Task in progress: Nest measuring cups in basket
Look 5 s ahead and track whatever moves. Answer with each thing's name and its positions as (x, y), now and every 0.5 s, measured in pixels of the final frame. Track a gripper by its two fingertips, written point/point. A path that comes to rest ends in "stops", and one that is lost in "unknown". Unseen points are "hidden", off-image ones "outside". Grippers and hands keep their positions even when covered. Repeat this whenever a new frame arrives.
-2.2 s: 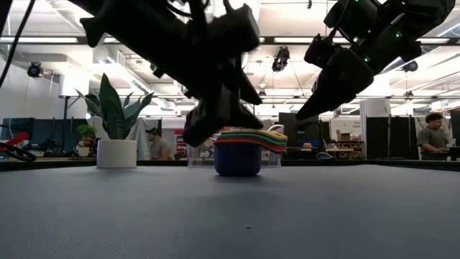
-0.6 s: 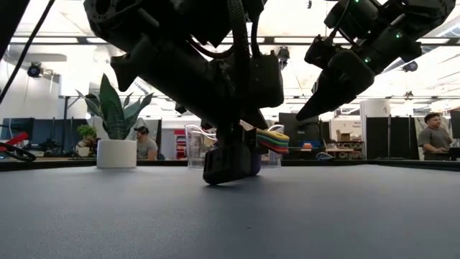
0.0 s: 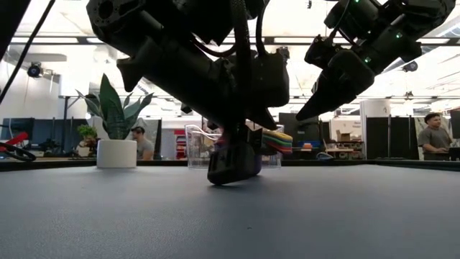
stack of colorful measuring cups: (247, 151) (245, 151) (237, 150) (230, 151) (228, 152) (228, 152) (228, 152) (228, 131) (228, 97) (227, 87) (226, 112)
robot's left gripper: (273, 139)/(272, 160) (274, 140)/(275, 153) (269, 137)/(269, 139) (273, 115)/(275, 128) (212, 72)/(218, 84) (184, 50)/(192, 49) (184, 50)/(192, 50) (184, 50)/(193, 50) (179, 39)/(187, 39) (171, 51)/(179, 50) (169, 52)/(176, 52)
robot's right gripper: (297, 118)/(297, 118) (298, 118)/(298, 118) (300, 121)/(300, 121) (300, 121)/(300, 121) (284, 88)/(280, 93) (262, 120)/(259, 124) (258, 159)/(255, 160) (258, 158)/(256, 158) (248, 112)/(247, 113) (248, 94)/(248, 95) (245, 133)/(245, 133)

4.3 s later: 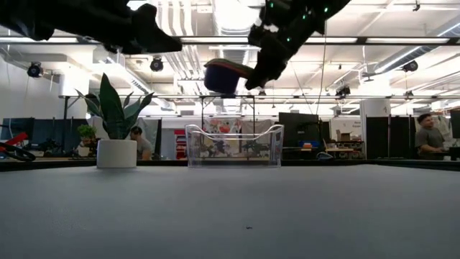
stack of colorful measuring cups: (228, 76) (227, 102) (225, 128) (224, 153) stops
robot's left gripper: (173, 48)/(181, 47) (171, 51)/(178, 51) (168, 54)/(175, 53) (168, 53)/(175, 52) (168, 54)/(175, 54) (164, 42)/(165, 38) (152, 42)/(152, 42) (145, 69)/(145, 69) (145, 77)/(145, 77) stops
robot's right gripper: (249, 87)/(249, 88) (248, 122)/(248, 123) (243, 146)/(243, 146) (243, 145)/(244, 145) (250, 107)/(251, 109) (273, 52)/(273, 56) (323, 24)/(321, 28) (342, 54)/(342, 54) (339, 78)/(338, 78) (341, 93)/(341, 93) (340, 90)/(340, 90)

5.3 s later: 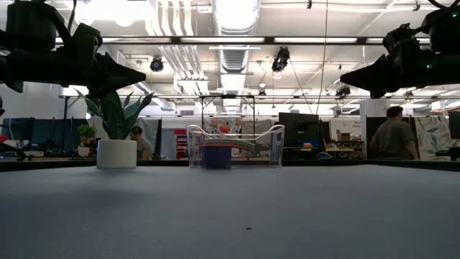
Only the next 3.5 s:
robot's left gripper: (146, 77)/(146, 77) (146, 77)/(146, 77) (147, 81)/(147, 81) (148, 87)/(148, 87) (148, 96)/(148, 96) (149, 105)/(149, 105) (148, 115)/(148, 115) (148, 118)/(148, 118)
robot's right gripper: (340, 90)/(340, 90) (351, 70)/(350, 70) (350, 71)/(350, 71) (349, 75)/(349, 76) stops

